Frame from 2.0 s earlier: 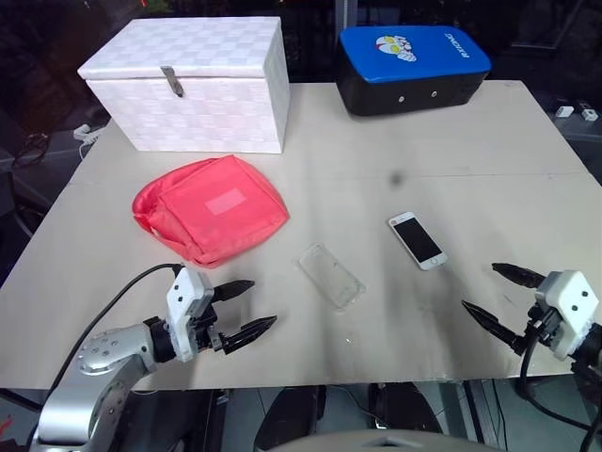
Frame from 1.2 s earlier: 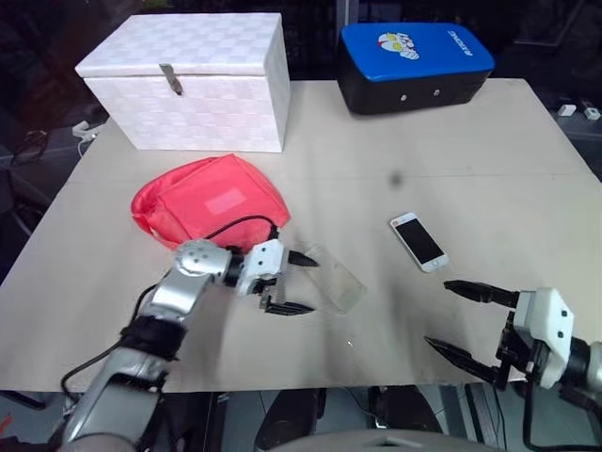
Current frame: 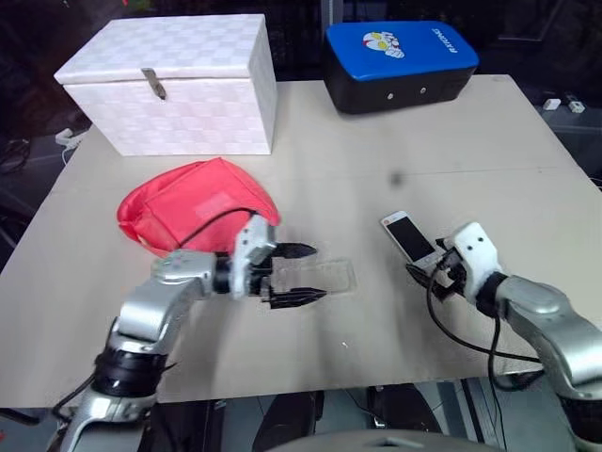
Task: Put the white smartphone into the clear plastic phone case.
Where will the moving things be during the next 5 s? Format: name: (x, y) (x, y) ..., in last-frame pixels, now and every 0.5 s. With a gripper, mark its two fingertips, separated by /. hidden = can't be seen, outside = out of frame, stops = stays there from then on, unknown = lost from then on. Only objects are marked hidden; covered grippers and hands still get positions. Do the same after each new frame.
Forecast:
white smartphone: (411, 240) (414, 238) (407, 236) (418, 237) (410, 239) (406, 238) (351, 240) (339, 277) (340, 285) (340, 287) (342, 354)
clear plastic phone case: (319, 278) (321, 278) (317, 278) (324, 279) (321, 279) (320, 279) (319, 281) (322, 283) (325, 290) (325, 294) (319, 369)
left gripper: (317, 250)/(327, 293) (272, 249)/(287, 292) (266, 242)/(286, 281) (259, 251)/(279, 290) (270, 241)/(286, 287) (265, 250)/(283, 293) (247, 269)/(263, 311) (239, 277)/(256, 319) (237, 280)/(255, 321) (247, 279)/(263, 320) (252, 273)/(268, 313)
right gripper: (435, 241)/(405, 266) (428, 229)/(402, 246) (410, 227)/(385, 244) (410, 218)/(387, 246) (430, 234)/(402, 259) (422, 234)/(404, 257) (362, 224)/(359, 261) (345, 256)/(349, 293) (348, 263)/(357, 300) (349, 265)/(357, 302) (354, 262)/(361, 308)

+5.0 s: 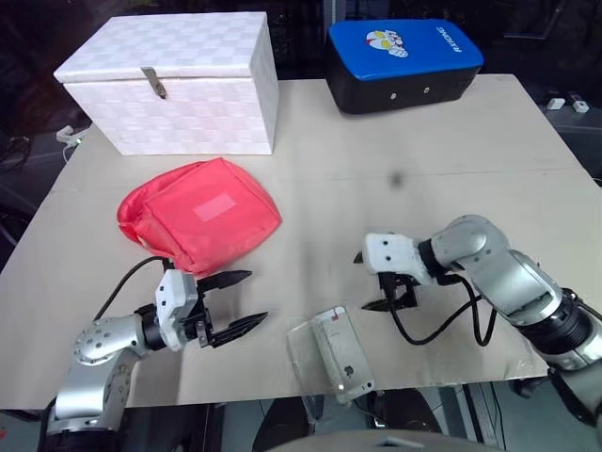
white smartphone: (342, 354) (343, 354) (342, 353) (343, 351) (345, 347) (343, 348) (344, 348) (347, 348) (364, 345) (382, 349) (383, 350)
clear plastic phone case: (319, 369) (319, 370) (318, 370) (315, 354) (295, 284) (313, 243) (332, 268) (333, 268) (335, 267) (332, 268) (329, 268)
left gripper: (252, 273)/(268, 313) (268, 287)/(277, 332) (297, 319)/(296, 369) (302, 313)/(301, 339) (284, 271)/(284, 276) (293, 226)/(295, 235) (277, 240)/(283, 287) (314, 279)/(303, 330) (361, 280)/(344, 325) (390, 272)/(373, 317) (326, 298)/(310, 353)
right gripper: (354, 262)/(361, 308) (366, 281)/(371, 330) (376, 299)/(379, 356) (381, 301)/(380, 358) (379, 292)/(374, 347) (378, 282)/(370, 335) (375, 287)/(368, 340) (377, 306)/(370, 361) (399, 309)/(386, 361) (415, 301)/(405, 354) (396, 299)/(406, 351)

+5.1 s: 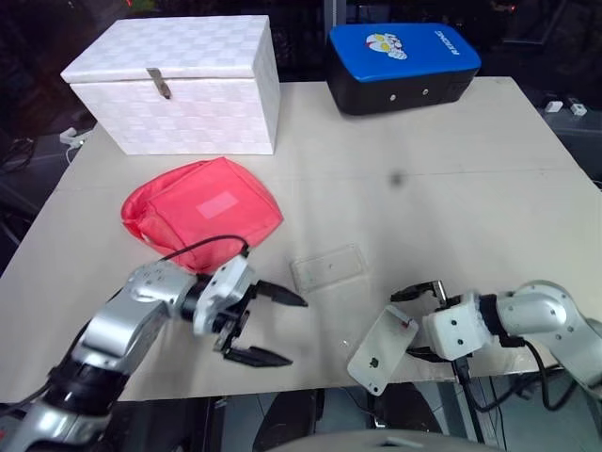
white smartphone: (383, 350) (380, 347) (375, 344) (372, 330) (375, 287) (378, 286) (377, 288) (374, 286) (370, 263) (371, 251) (370, 251)
clear plastic phone case: (328, 268) (328, 269) (326, 269) (326, 269) (331, 268) (329, 264) (332, 262) (328, 261) (316, 257) (309, 258) (304, 259)
left gripper: (309, 305)/(293, 363) (292, 307)/(282, 365) (282, 300)/(279, 357) (274, 294)/(277, 349) (276, 289)/(280, 342) (276, 282)/(283, 332) (294, 263)/(301, 293) (316, 249)/(317, 257) (305, 249)/(304, 253) (285, 235)/(291, 249) (288, 237)/(285, 257)
right gripper: (390, 299)/(405, 350) (383, 312)/(400, 351) (381, 324)/(395, 349) (379, 323)/(388, 335) (382, 276)/(383, 287) (408, 270)/(409, 275) (395, 268)/(393, 288) (374, 273)/(369, 304) (386, 251)/(378, 275) (392, 245)/(382, 269) (390, 252)/(378, 286)

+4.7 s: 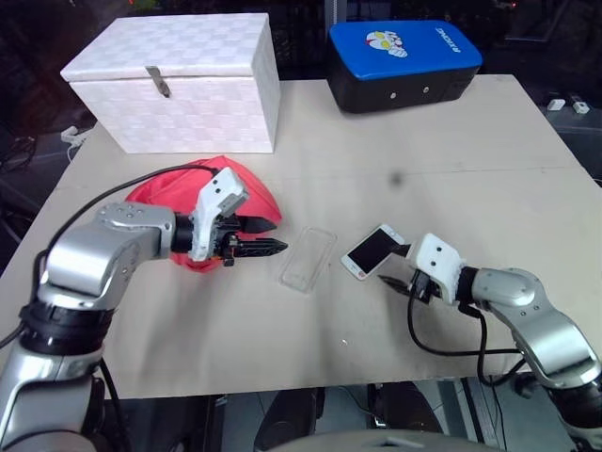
clear plastic phone case: (308, 260) (302, 259) (298, 259) (309, 258) (316, 256) (320, 255) (317, 263) (312, 280) (310, 286) stops
left gripper: (277, 226)/(288, 246) (294, 244)/(284, 265) (299, 248)/(280, 269) (287, 259)/(265, 280) (303, 258)/(283, 279) (316, 262)/(301, 280) (325, 283)/(322, 288) (341, 289)/(339, 296) (321, 270)/(325, 298) (295, 269)/(304, 303) (269, 274)/(284, 309)
right gripper: (389, 248)/(378, 275) (391, 254)/(377, 294) (398, 255)/(378, 311) (390, 260)/(371, 315) (390, 261)/(370, 317) (391, 264)/(370, 318) (394, 264)/(372, 316) (403, 237)/(383, 282) (391, 224)/(389, 270) (379, 225)/(386, 266) (368, 229)/(380, 264)

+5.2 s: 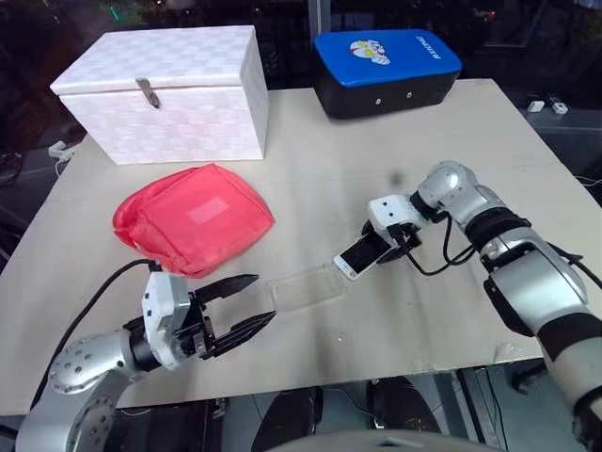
white smartphone: (366, 251) (388, 258) (364, 261) (362, 264) (361, 269) (362, 276) (363, 282) stops
clear plastic phone case: (306, 288) (318, 291) (322, 291) (341, 280) (353, 275) (354, 280) (354, 284) stops
left gripper: (259, 276)/(276, 312) (251, 271)/(271, 292) (270, 277)/(282, 306) (283, 262)/(296, 290) (288, 254)/(302, 281) (288, 254)/(303, 280) (291, 257)/(304, 281) (304, 273)/(308, 283) (305, 276)/(305, 280) (313, 284)/(313, 288) (318, 287)/(318, 291)
right gripper: (363, 231)/(378, 263) (390, 242)/(393, 273) (369, 242)/(368, 279) (368, 245)/(368, 281) (368, 249)/(369, 285) (368, 255)/(371, 294) (365, 258)/(368, 296) (348, 263)/(348, 274) (338, 275)/(338, 280) (366, 261)/(366, 266) (398, 261)/(398, 264)

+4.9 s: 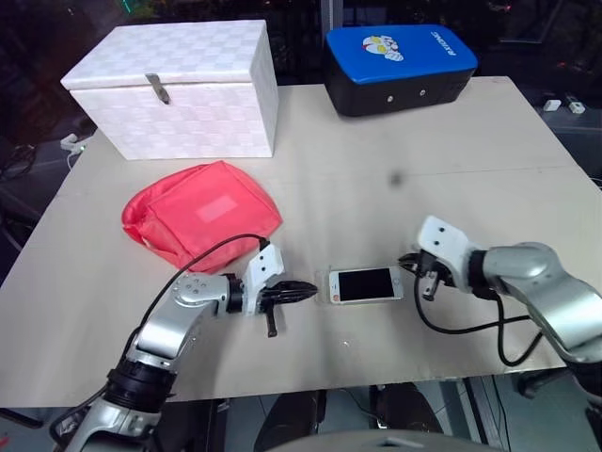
white smartphone: (366, 284) (363, 283) (361, 281) (358, 281) (347, 283) (348, 284) (348, 284) (347, 286) (346, 288) stops
left gripper: (318, 287)/(318, 291) (320, 287)/(320, 291) (323, 286)/(323, 290) (321, 285)/(321, 289) (309, 285)/(309, 288) (314, 281)/(314, 285) (331, 279)/(331, 284) (335, 280)/(335, 285) (336, 280)/(336, 285) (337, 284)/(336, 289) (333, 285)/(332, 289)
right gripper: (398, 259)/(398, 263) (397, 267)/(397, 271) (396, 275)/(396, 280) (392, 278)/(392, 283) (382, 279)/(382, 283) (380, 274)/(380, 278) (370, 273)/(370, 277) (369, 277)/(369, 281) (370, 284)/(370, 287) (370, 289)/(370, 292) (365, 290)/(365, 294)

